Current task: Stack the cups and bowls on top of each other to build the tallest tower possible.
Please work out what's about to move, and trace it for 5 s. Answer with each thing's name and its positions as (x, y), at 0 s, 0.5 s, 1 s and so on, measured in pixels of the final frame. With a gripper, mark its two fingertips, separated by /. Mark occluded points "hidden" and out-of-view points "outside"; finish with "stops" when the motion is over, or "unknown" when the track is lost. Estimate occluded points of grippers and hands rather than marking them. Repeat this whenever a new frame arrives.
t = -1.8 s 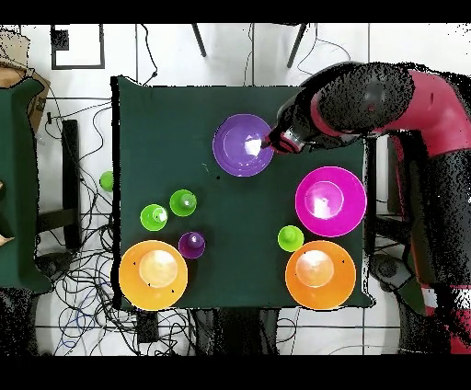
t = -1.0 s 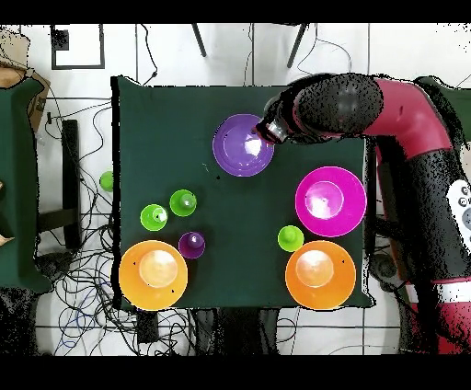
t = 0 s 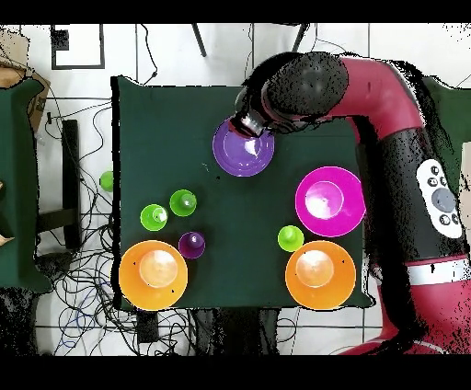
gripper: (242, 124)/(252, 109) (256, 109)/(267, 95) (256, 110)/(267, 96) (244, 115)/(255, 101) (224, 112)/(234, 97) (227, 103)/(230, 99) (232, 94)/(232, 94) (228, 98)/(228, 98) (227, 100)/(227, 100) (232, 104)/(232, 104) (236, 108)/(236, 108)

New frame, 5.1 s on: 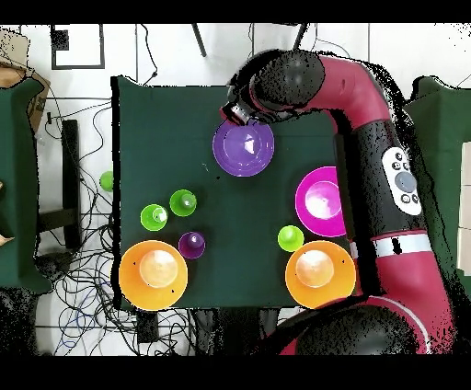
gripper: (236, 109)/(236, 109) (234, 124)/(234, 124) (227, 136)/(227, 136) (226, 139)/(226, 139) (218, 135)/(218, 135) (212, 125)/(212, 125) (214, 121)/(214, 121) (220, 113)/(220, 113) (229, 103)/(229, 103) (237, 106)/(237, 106) (252, 109)/(252, 109)

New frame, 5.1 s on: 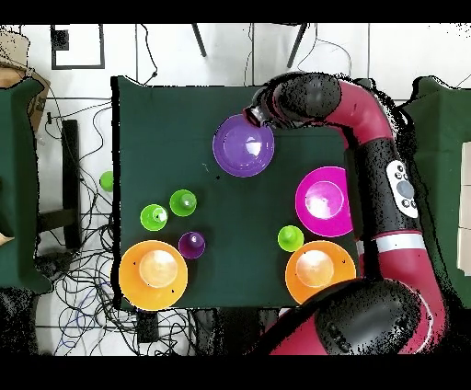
gripper: (252, 110)/(252, 110) (253, 120)/(253, 120) (247, 127)/(247, 127) (246, 127)/(246, 127) (244, 128)/(244, 128) (240, 129)/(240, 129) (238, 130)/(238, 130) (235, 134)/(235, 134) (234, 134)/(234, 134) (233, 133)/(233, 133) (228, 133)/(228, 133)

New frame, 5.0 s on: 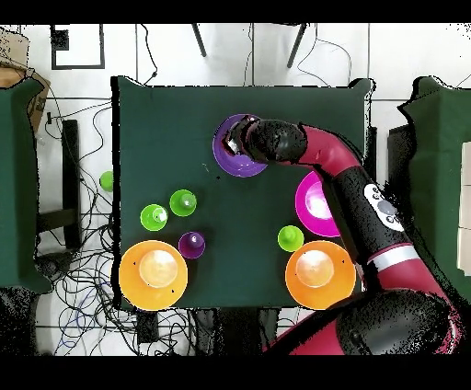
purple bowl: (244, 145) (244, 145) (243, 145) (234, 142) (211, 133) stops
gripper: (228, 133)/(228, 133) (228, 138)/(228, 138) (227, 139)/(227, 139) (208, 141)/(208, 141) (180, 144)/(180, 144) (181, 145)/(181, 145) (185, 140)/(185, 140) (194, 131)/(194, 131) (199, 123)/(199, 123) (203, 121)/(203, 121) (210, 119)/(210, 119)

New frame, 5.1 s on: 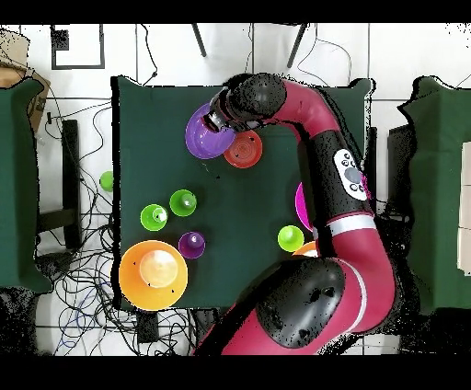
gripper: (213, 118)/(213, 118) (235, 95)/(235, 95) (272, 53)/(285, 41) (251, 65)/(263, 52) (228, 121)/(242, 113) (223, 148)/(238, 145) (215, 149)/(230, 147) (193, 150)/(208, 151) (202, 145)/(217, 148) (224, 145)/(238, 148) (221, 150)/(235, 154)

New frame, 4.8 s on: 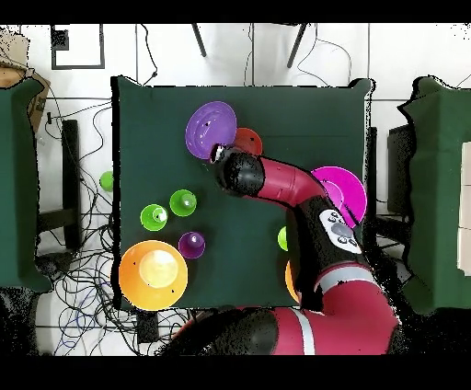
purple bowl: (211, 130) (211, 130) (210, 131) (209, 132) (209, 132) (188, 155) (187, 152) (194, 149) (187, 161) (178, 169) (170, 169)
gripper: (225, 148)/(238, 152) (213, 152)/(227, 155) (203, 155)/(217, 158) (208, 154)/(222, 157) (218, 153)/(223, 155) (217, 156)/(217, 156) (216, 156)/(216, 156) (220, 160)/(220, 160) (217, 171)/(217, 171) (203, 183)/(203, 183) (193, 184)/(193, 184)

